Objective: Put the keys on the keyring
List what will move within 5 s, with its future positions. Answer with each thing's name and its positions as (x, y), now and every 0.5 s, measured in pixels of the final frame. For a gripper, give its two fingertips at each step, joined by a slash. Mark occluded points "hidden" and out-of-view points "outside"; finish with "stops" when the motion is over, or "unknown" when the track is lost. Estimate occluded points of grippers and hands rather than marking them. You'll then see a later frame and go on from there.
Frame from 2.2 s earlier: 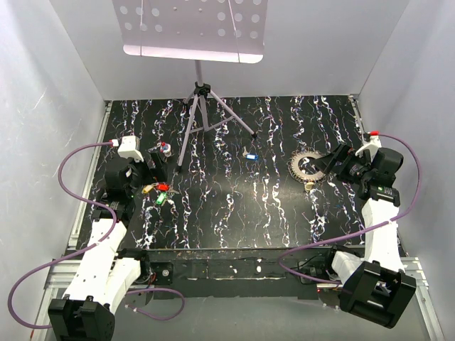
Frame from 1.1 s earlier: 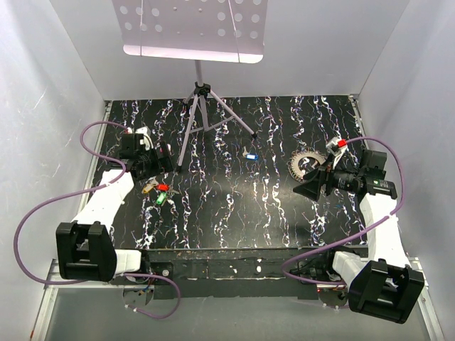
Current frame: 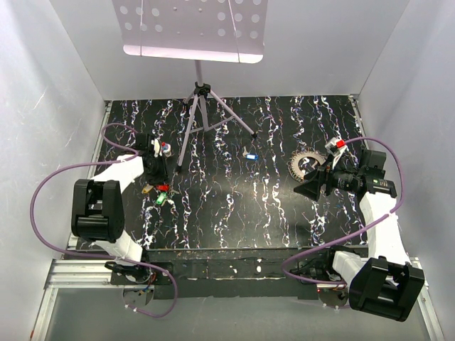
key with red tag: (166, 188) (166, 188) (166, 188) (167, 188) (167, 189) (168, 188) (172, 187) (188, 189) (212, 193) (231, 201) (242, 207)
robot's left gripper: (163, 184)/(169, 182) (164, 186)/(168, 185) (166, 186)/(168, 186) (165, 186)/(169, 185) (167, 186)/(169, 185) (168, 185)/(169, 185) (171, 184)/(172, 184) (185, 185)/(186, 185) (209, 190)/(210, 190) (233, 196)/(234, 197) (243, 205)/(243, 206)
robot's right gripper: (294, 187)/(304, 176) (294, 187)/(304, 176) (294, 187)/(304, 176) (294, 187)/(304, 176) (294, 187)/(304, 176) (294, 187)/(304, 176) (294, 187)/(304, 176) (294, 189)/(303, 177) (290, 200)/(294, 184) (271, 204)/(266, 188) (258, 212)/(252, 196)

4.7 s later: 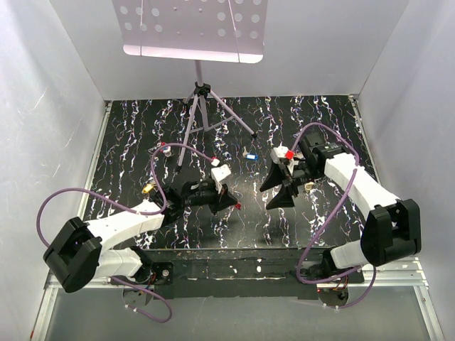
key with red tag: (237, 205) (245, 209) (245, 209) (243, 210) (242, 209) (242, 207) (242, 205) (243, 204) (244, 203) (245, 203) (249, 207)
robot's left gripper: (237, 201)/(237, 202) (244, 205)/(245, 206) (245, 205)/(245, 206) (245, 205)/(245, 206) (241, 205)/(242, 206) (240, 203)/(241, 204) (242, 200)/(243, 201) (244, 199)/(245, 200) (244, 198)/(245, 199) (244, 197)/(245, 198) (238, 192)/(245, 209)
robot's right gripper: (265, 207)/(259, 190) (256, 209)/(251, 196) (252, 208)/(249, 200) (251, 208)/(248, 200) (257, 204)/(254, 195) (261, 204)/(257, 192) (254, 206)/(251, 197) (250, 202)/(247, 195) (248, 202)/(246, 197) (246, 199)/(246, 199) (249, 201)/(249, 201)

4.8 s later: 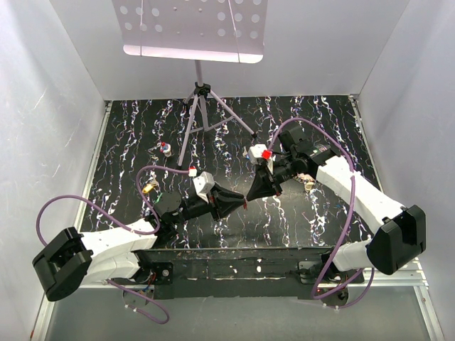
key with red tag: (245, 204) (255, 214) (263, 223) (263, 224) (262, 224) (262, 224) (261, 223) (258, 220) (254, 218) (250, 212) (248, 207)
robot's left gripper: (244, 196)/(245, 200) (224, 198)/(232, 223) (239, 208)/(243, 223) (254, 214)/(256, 226) (261, 219)/(262, 224) (262, 220)/(262, 223) (262, 220)/(262, 221) (256, 214)/(256, 215) (253, 211)/(253, 212) (246, 207)/(246, 208) (246, 202)/(246, 203)
robot's right gripper: (246, 199)/(246, 199) (262, 213)/(262, 213) (264, 220)/(264, 220) (264, 222)/(264, 222) (263, 221)/(263, 221) (262, 220)/(262, 220) (263, 220)/(263, 220) (257, 216)/(257, 216) (255, 215)/(254, 212) (256, 211)/(253, 203) (252, 206)/(249, 199)

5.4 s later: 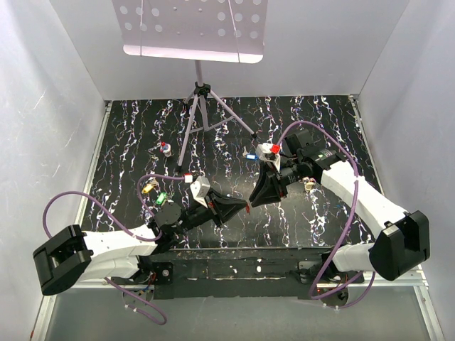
key with red tag: (248, 207) (248, 207) (254, 211) (257, 217) (255, 221) (253, 220) (253, 221) (253, 219) (248, 210) (241, 195) (239, 186)
robot's left gripper: (246, 202)/(247, 203) (246, 201)/(247, 202) (238, 199)/(242, 207) (231, 201)/(241, 217) (246, 207)/(251, 217) (251, 209)/(253, 214) (253, 214)/(254, 215) (254, 215)/(254, 215) (246, 211)/(246, 212) (239, 186)/(239, 187) (239, 179)/(239, 180)
robot's right gripper: (251, 204)/(249, 200) (249, 203)/(248, 201) (252, 207)/(252, 207) (258, 214)/(258, 214) (256, 216)/(256, 216) (254, 216)/(254, 216) (254, 216)/(254, 216) (254, 216)/(254, 216) (255, 214)/(253, 209) (254, 192)/(252, 184) (244, 183)/(244, 180)

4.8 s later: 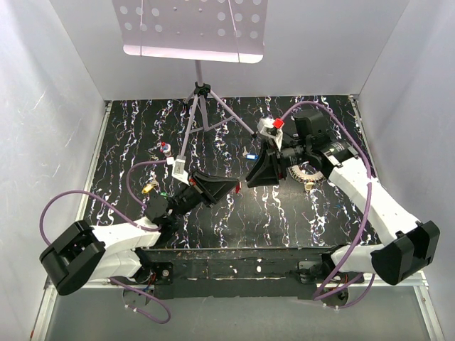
key with red tag: (238, 186) (240, 186) (240, 186) (239, 185) (239, 187) (239, 188) (238, 188) hidden (303, 224) (300, 218) (297, 211)
robot's left gripper: (238, 180)/(238, 180) (239, 179)/(239, 179) (238, 178)/(238, 179) (238, 178)/(238, 179) (238, 179)/(238, 179) (239, 179)/(239, 180) (232, 180)/(234, 184) (204, 182)/(216, 195) (200, 195)/(216, 207) stops
robot's right gripper: (247, 184)/(245, 179) (242, 182)/(241, 180) (244, 178)/(243, 175) (243, 177)/(243, 174) (241, 180)/(240, 178) (240, 180)/(240, 180) (242, 181)/(242, 181) (269, 206)/(269, 206) (304, 228)/(304, 228) (302, 215)/(302, 215) (296, 211)/(296, 211)

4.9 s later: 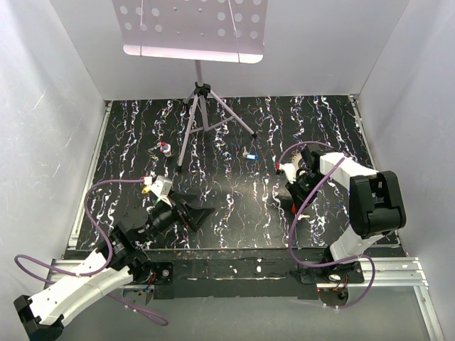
key with red tag: (297, 212) (294, 210) (302, 209) (304, 213) (306, 218) (305, 221) (298, 216) (296, 212) (294, 211) (291, 208) (288, 207)
robot's right gripper: (297, 212)/(297, 212) (294, 210)/(294, 210) (304, 207)/(304, 207) (320, 227)/(320, 227) (317, 225)/(317, 225) (309, 216)/(309, 216) (302, 210)/(302, 210) (297, 207)/(297, 207) (294, 207)/(294, 207) (293, 203)/(293, 203) (291, 201)/(291, 201)

